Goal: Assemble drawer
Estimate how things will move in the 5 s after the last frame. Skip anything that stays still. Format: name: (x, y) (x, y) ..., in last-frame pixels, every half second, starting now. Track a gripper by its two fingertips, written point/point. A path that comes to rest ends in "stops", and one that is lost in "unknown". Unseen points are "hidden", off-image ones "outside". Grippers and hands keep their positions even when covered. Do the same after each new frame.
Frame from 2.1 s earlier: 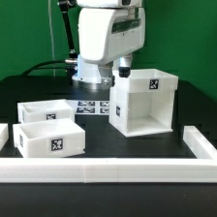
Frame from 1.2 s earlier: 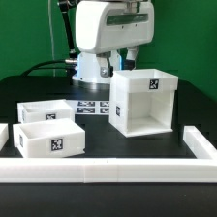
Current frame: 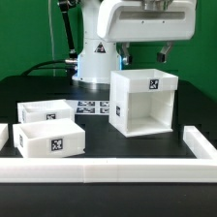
white drawer housing: (143, 102) (143, 102) (143, 102) (143, 102) (142, 102) (141, 102) (141, 103) (140, 108) (138, 117) (135, 120) (134, 119)
gripper: (133, 63)/(160, 61) (133, 64)/(161, 62) (142, 70)/(169, 67) (151, 76)/(177, 73) (152, 81)/(171, 78) (160, 80)/(163, 80) (161, 80)/(162, 80) (164, 83)/(165, 83) (162, 92)/(164, 92) (161, 96)/(163, 95) (163, 96)/(166, 96)

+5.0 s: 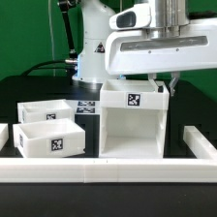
white drawer housing: (134, 119) (136, 118) (146, 117) (155, 117) (164, 119) (171, 122) (175, 125) stops
gripper: (163, 96)/(166, 96) (168, 96)/(170, 96) (174, 96)/(176, 96) (172, 99)/(173, 99) (175, 101)/(176, 101) (186, 108)/(187, 108) (190, 111)/(192, 111) (187, 110)/(196, 114) (174, 94)/(200, 100) (164, 81)/(197, 83) (130, 81)/(170, 79)

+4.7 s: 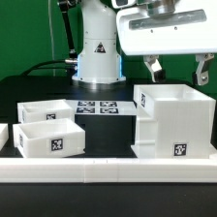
gripper: (159, 81)/(194, 82) (120, 81)/(161, 78) (106, 82)/(148, 78) (79, 89)/(120, 84) (67, 93)/(105, 87) (59, 102)/(93, 95) (53, 110)/(86, 103) (51, 126)/(83, 119) (51, 140)/(82, 132) (55, 141)/(84, 134) (68, 138)/(72, 137)

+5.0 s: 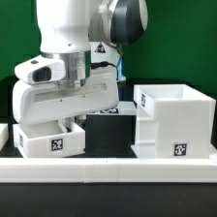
white drawer with knob: (49, 139) (52, 135) (55, 132) (62, 128) (74, 130) (88, 132) (95, 136) (105, 139) (115, 141) (114, 142) (122, 142)
gripper: (68, 138)/(72, 137) (69, 137)/(71, 137) (75, 125)/(76, 124) (75, 123)/(77, 123) (80, 124)/(81, 123) (81, 125)/(82, 124) (89, 129)/(89, 128) (95, 130)/(95, 129) (102, 134)/(102, 133) (103, 134)/(103, 133) (109, 135)/(109, 134)

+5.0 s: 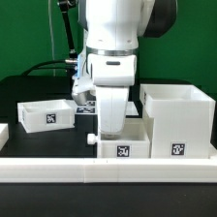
white drawer with knob: (122, 142) (123, 145) (123, 145) (123, 145) (121, 145) (123, 145) (124, 145) (124, 145) (125, 145) (129, 145) (131, 145)
gripper: (109, 135)/(109, 134) (110, 138)/(110, 137) (110, 139)/(110, 138) (111, 140)/(110, 139) (108, 140)/(108, 139) (111, 136)/(111, 135) (110, 140)/(110, 139) (110, 140)/(110, 139) (111, 139)/(111, 138) (115, 139)/(115, 139) (116, 140)/(116, 139)

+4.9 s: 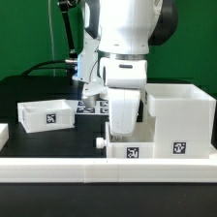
white drawer with knob: (131, 145) (131, 145) (131, 145) (131, 145) (131, 145) (131, 145) (135, 145) (140, 145) (143, 145) (145, 146) (147, 147)
gripper: (117, 140)/(116, 139) (117, 141)/(116, 140) (117, 142)/(115, 136) (123, 131)/(121, 119) (102, 113)/(101, 104) (87, 123)/(85, 112) (93, 146)/(89, 132) (111, 149)/(105, 134) (110, 150)/(104, 134) (112, 155)/(106, 139) (119, 155)/(113, 139)

